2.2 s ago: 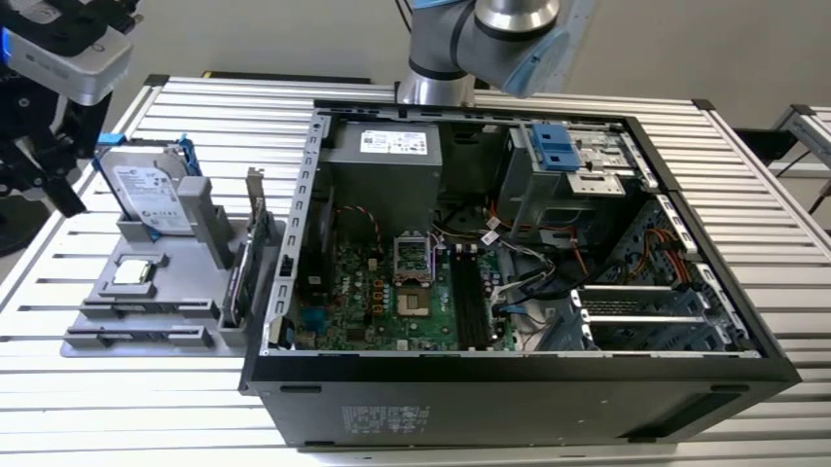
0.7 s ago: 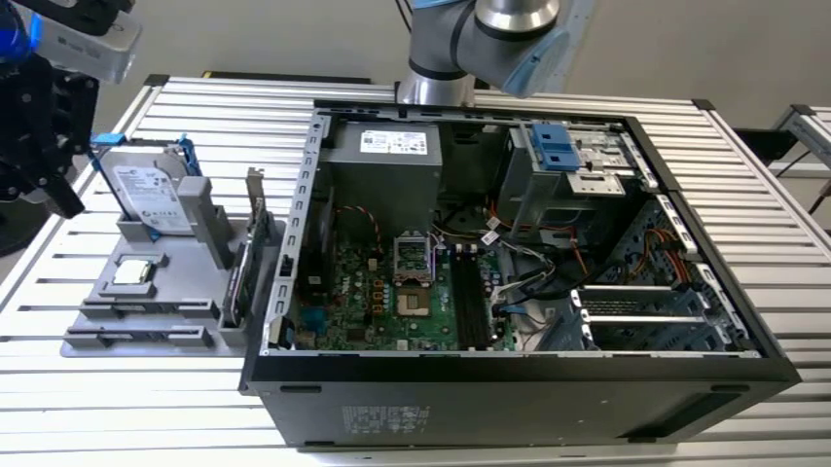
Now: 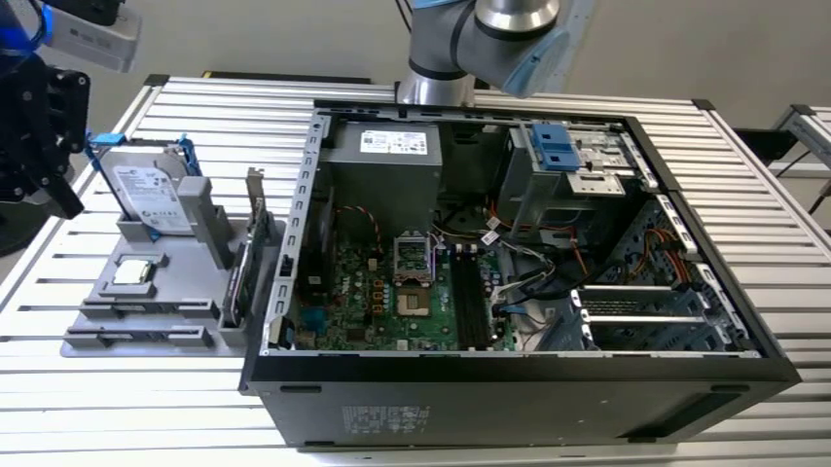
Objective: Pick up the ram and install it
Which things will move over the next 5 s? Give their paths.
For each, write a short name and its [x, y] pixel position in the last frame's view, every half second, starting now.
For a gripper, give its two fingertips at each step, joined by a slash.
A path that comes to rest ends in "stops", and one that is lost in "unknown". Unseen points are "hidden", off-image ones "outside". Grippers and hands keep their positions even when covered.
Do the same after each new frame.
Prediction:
gripper: [66, 212]/[66, 212] [66, 212]/[66, 212] [93, 164]/[14, 243] [96, 168]/[17, 246] [101, 176]/[25, 254] [106, 184]/[33, 262] [111, 192]/[42, 269] [117, 197]/[52, 275] [114, 204]/[50, 282] [117, 210]/[57, 288] [121, 217]/[64, 294]

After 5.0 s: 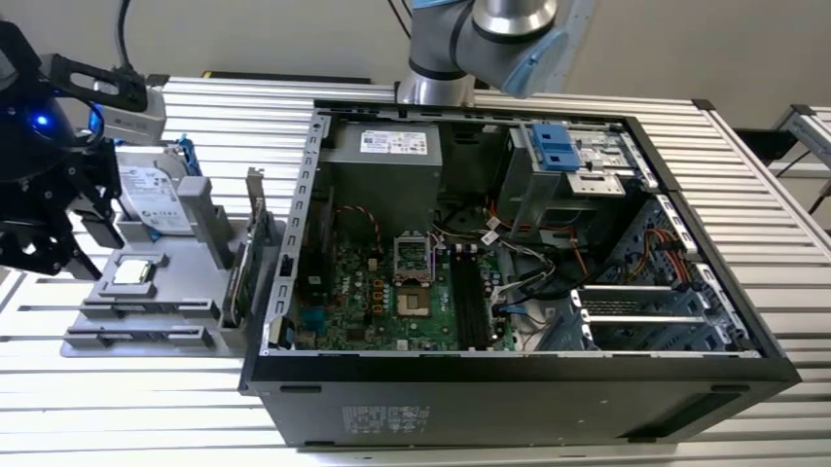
gripper: [121, 217]/[64, 294] [124, 222]/[70, 299] [127, 230]/[74, 308] [129, 239]/[78, 316] [132, 246]/[82, 324] [134, 254]/[85, 331] [136, 260]/[89, 337] [138, 266]/[93, 343] [141, 271]/[97, 347] [144, 276]/[102, 352] [146, 281]/[107, 356]

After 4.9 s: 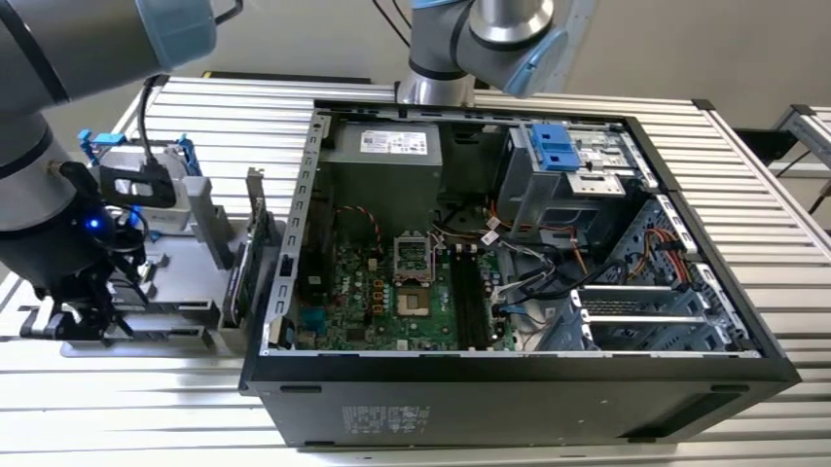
RAM stick: [136, 336] [136, 336] [136, 336] [136, 336] [136, 336] [137, 336] [137, 337] [136, 335] [127, 326] [117, 315] [104, 302]
gripper: [145, 280]/[106, 355] [148, 285]/[111, 359] [150, 289]/[116, 363] [153, 294]/[121, 367] [155, 298]/[125, 371] [147, 339]/[147, 339] [147, 339]/[147, 339] [145, 336]/[145, 336] [135, 326]/[135, 326] [126, 315]/[126, 315] [115, 304]/[115, 304]

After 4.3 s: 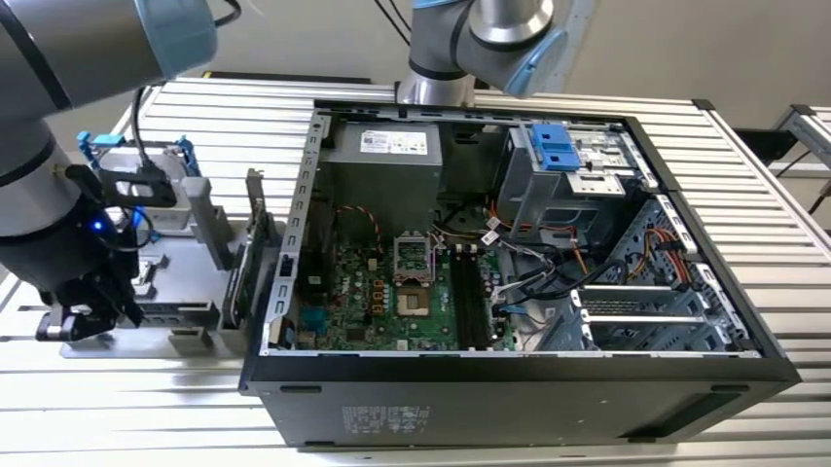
RAM stick: [122, 320] [109, 307] [96, 294] [82, 281] [65, 267] [48, 252] [30, 235] [9, 216] [3, 201] [6, 191] [36, 192]
gripper: [130, 320]/[130, 320] [120, 309]/[120, 309] [109, 296]/[109, 296] [96, 283]/[96, 283] [81, 268]/[81, 268] [64, 252]/[64, 252] [44, 235]/[44, 235] [21, 215]/[21, 215] outside [9, 192]/[9, 192] [44, 193]/[44, 193]

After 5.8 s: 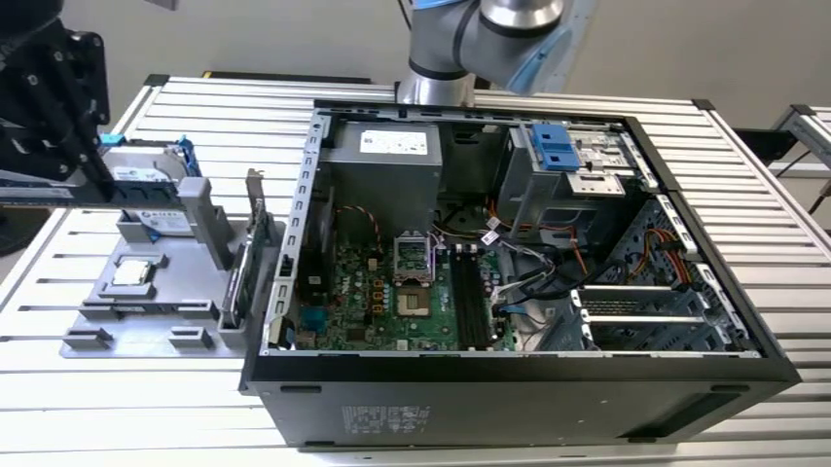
RAM stick: [83, 195] [113, 195] [147, 196] [180, 198] [211, 199] [243, 201] [275, 202] [305, 201] [335, 200] [365, 199] [394, 198]
gripper: [99, 195]/[99, 195] [134, 196]/[134, 196] [167, 198]/[167, 198] [199, 199]/[199, 199] [232, 201]/[232, 201] [264, 203]/[264, 203] [295, 204]/[295, 204] [326, 204]/[326, 204] [356, 204]/[356, 204] [384, 202]/[384, 202] [412, 198]/[412, 198]

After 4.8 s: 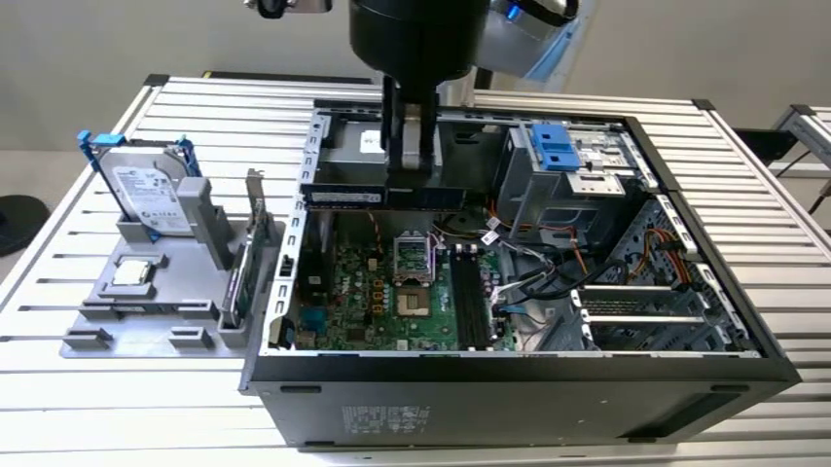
RAM stick: [383, 198] [411, 196] [438, 194] [466, 192] [489, 191] [493, 190] [496, 189] stops
gripper: [401, 200]/[401, 200] [428, 197]/[428, 197] [455, 195]/[455, 195] [482, 193]/[482, 193] [507, 193]/[507, 193] [516, 192]/[516, 192] [514, 193]/[514, 193] stops

